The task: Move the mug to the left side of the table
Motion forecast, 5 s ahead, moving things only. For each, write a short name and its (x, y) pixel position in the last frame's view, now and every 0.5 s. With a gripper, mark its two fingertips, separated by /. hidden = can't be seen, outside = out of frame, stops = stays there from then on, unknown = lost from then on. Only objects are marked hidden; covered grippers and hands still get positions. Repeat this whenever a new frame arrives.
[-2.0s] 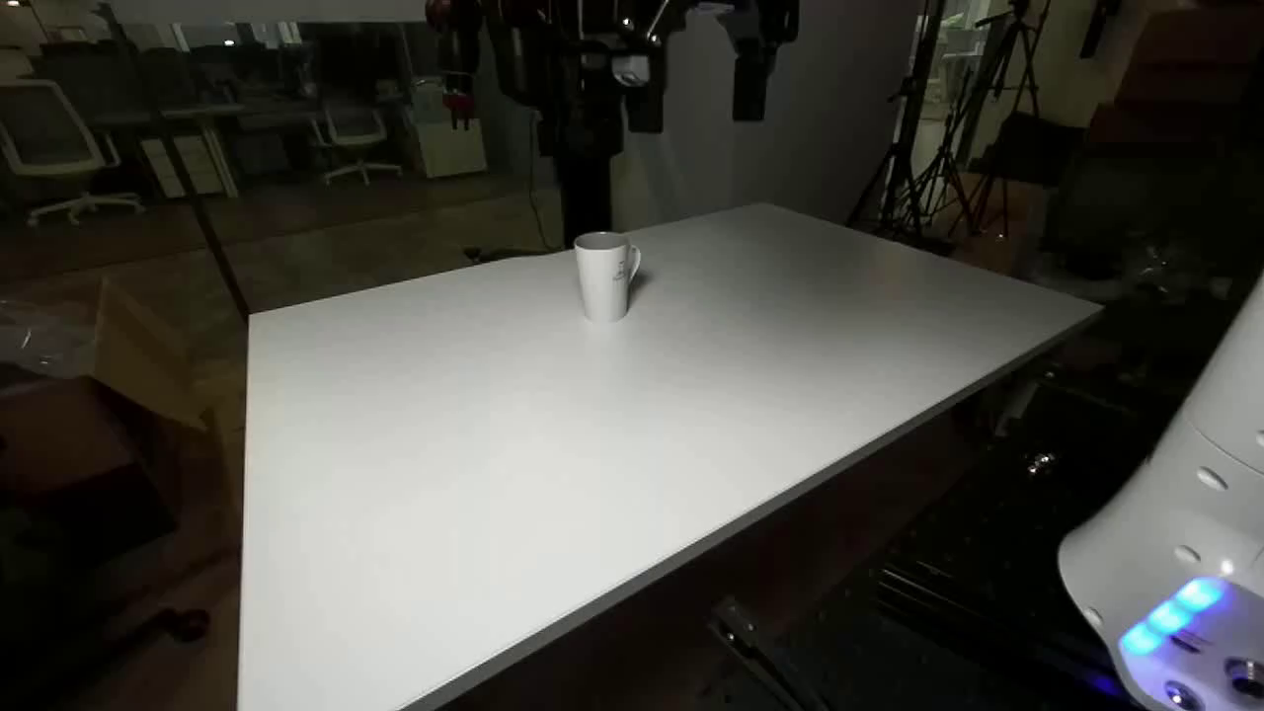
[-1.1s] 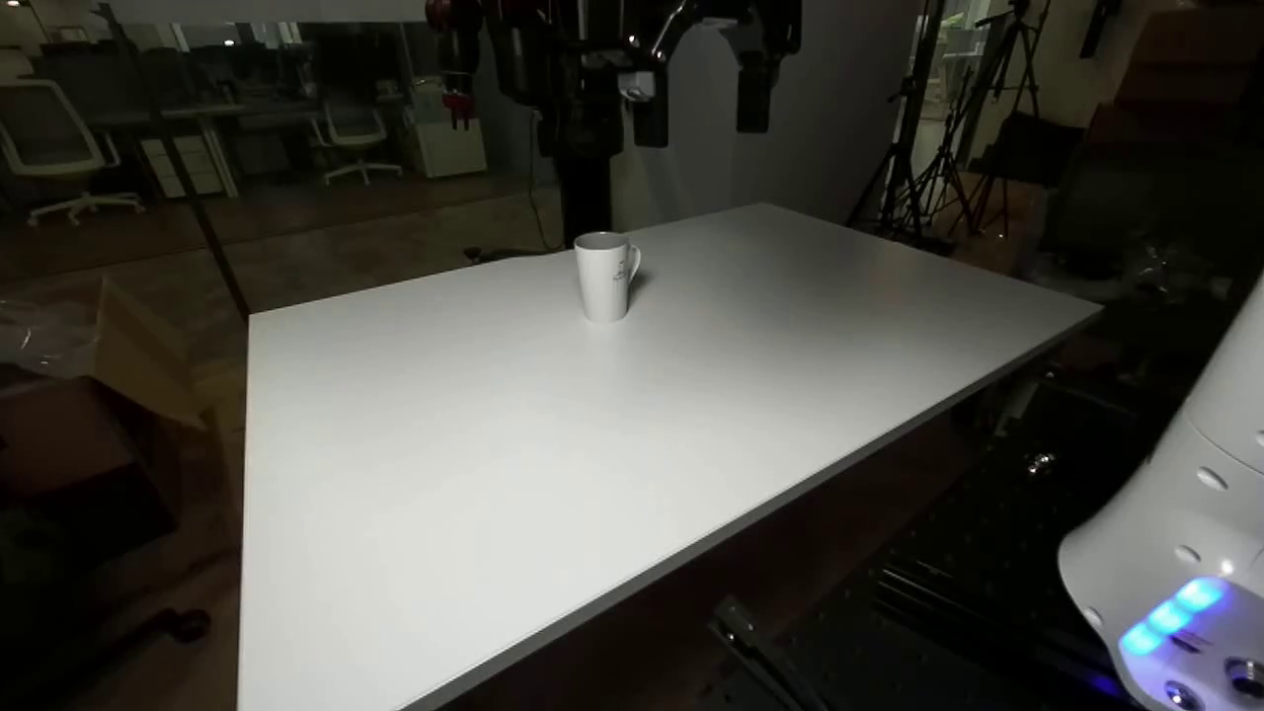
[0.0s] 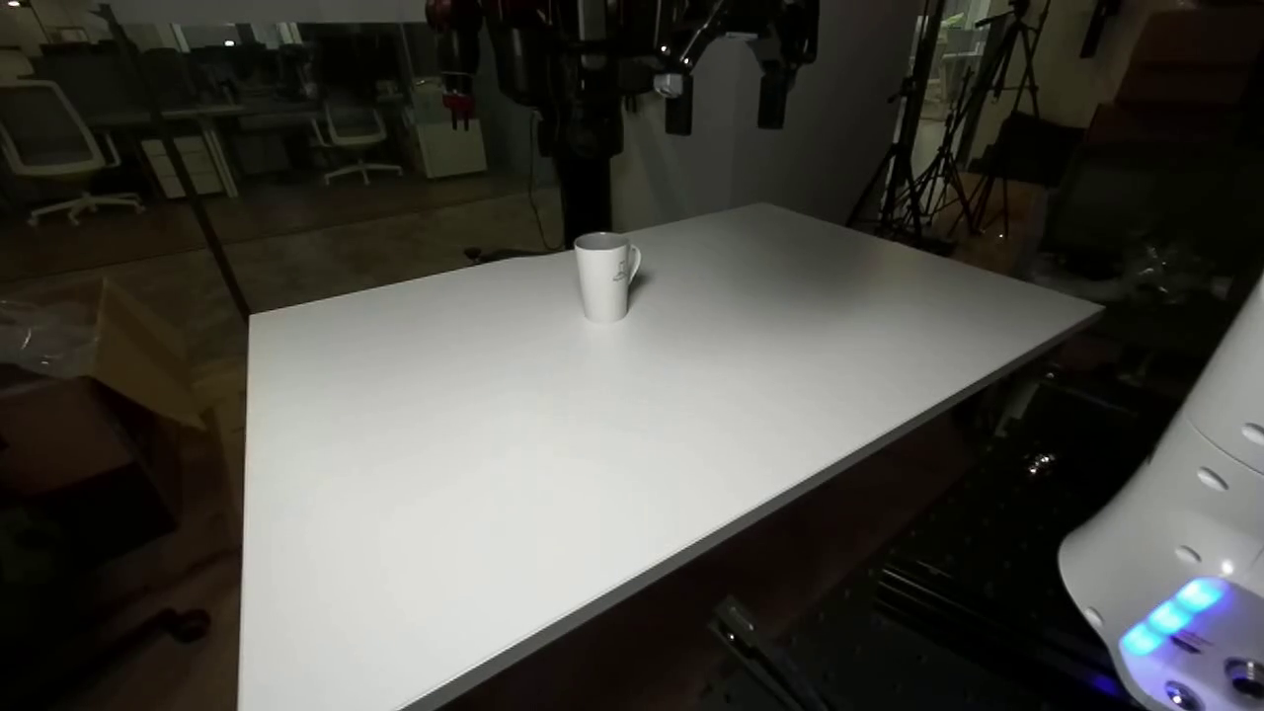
robot gripper: (679, 132)/(770, 126) (685, 130)/(774, 125) (730, 104)/(807, 97) (718, 111)/(791, 104) (696, 122)/(767, 117) (675, 133)/(744, 129) (664, 144)/(730, 144) (652, 174)/(716, 168) (635, 206)/(694, 194) (629, 220)/(685, 205) (618, 241)/(671, 223)

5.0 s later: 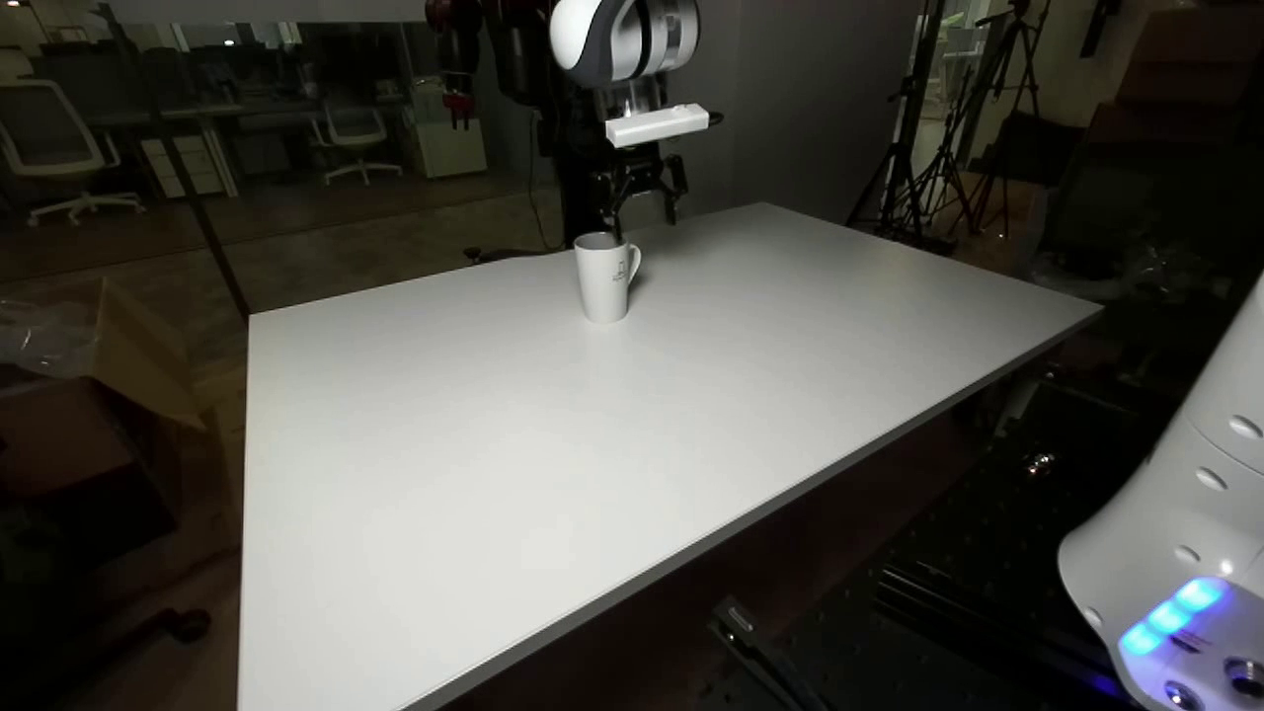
white mug: (604, 277) (604, 277) (602, 277) (584, 273) (581, 273) (566, 280) (523, 308) (532, 320) (541, 322) (549, 319) (558, 316)
robot gripper: (618, 241)/(671, 223) (604, 251)/(654, 233) (598, 251)/(620, 239) (594, 241)/(602, 237) (591, 241)/(599, 237) (578, 248)/(586, 244) (537, 275)/(545, 271) (546, 285)/(554, 281) (551, 288)/(572, 283) (555, 287)/(595, 280) (558, 286)/(617, 277)

